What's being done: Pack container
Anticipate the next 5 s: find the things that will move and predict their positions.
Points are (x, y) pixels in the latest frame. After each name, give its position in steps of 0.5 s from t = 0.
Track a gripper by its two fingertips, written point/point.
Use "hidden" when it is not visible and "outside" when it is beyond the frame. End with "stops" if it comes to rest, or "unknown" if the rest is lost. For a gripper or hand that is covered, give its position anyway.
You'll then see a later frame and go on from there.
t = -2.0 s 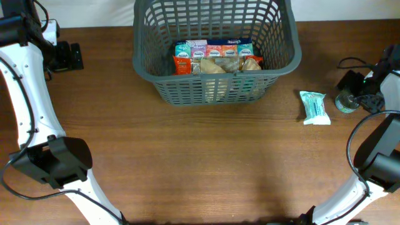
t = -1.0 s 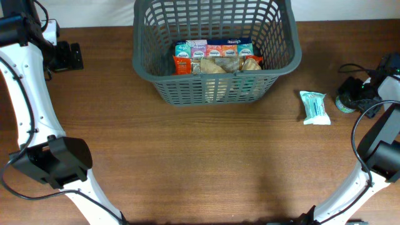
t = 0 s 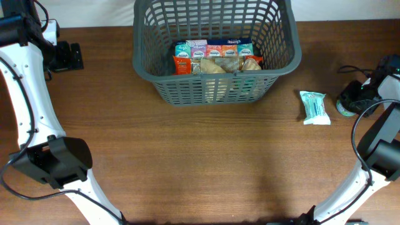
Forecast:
small round tin can with green label: (347, 105) (367, 85) hidden hidden hidden hidden (218, 89) stops
teal wipes packet: (315, 108) (315, 108) (315, 108) (315, 108) (315, 108) (315, 108) (315, 108) (315, 108) (315, 108) (316, 110) (337, 67)
robot's right gripper: (341, 100)/(354, 111) (362, 74)/(377, 86) (294, 9)/(318, 10) (218, 44)/(238, 38) (211, 74)/(228, 68) (207, 69)/(233, 59) outside (332, 82)/(357, 94) (307, 105)/(330, 111) (307, 111)/(322, 115) (325, 82)/(330, 84)

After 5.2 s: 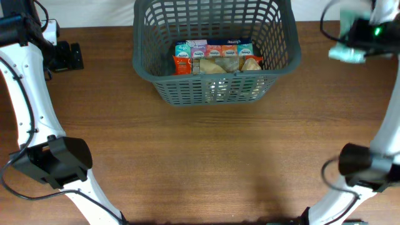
teal wipes packet: (351, 36) (250, 18) (191, 43) (178, 63) (181, 91) stops
robot's right gripper: (342, 35)/(346, 36) (244, 10)/(247, 8) (193, 48)/(195, 47) (183, 78)/(188, 75) (182, 65)/(203, 53) (298, 5)/(333, 4) (369, 29)/outside (369, 29)/outside (386, 15)/outside (390, 69)/outside (307, 139)/(346, 139)

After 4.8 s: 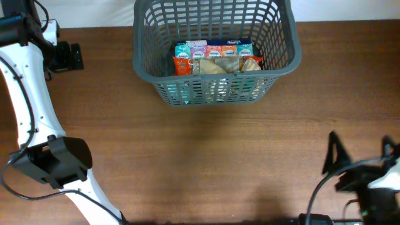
robot's left gripper: (45, 71)/(80, 65) (45, 71)/(80, 65) (45, 71)/(80, 65) (45, 71)/(80, 65) (50, 69)/(86, 64) (77, 33)/(120, 37) (23, 56)/(89, 57) (74, 127)/(119, 125) (89, 133)/(128, 130) (100, 140)/(135, 139) (100, 140)/(135, 139)
robot's right gripper: (331, 132)/(377, 134) (293, 142)/(325, 144) (299, 144)/(332, 150) stops

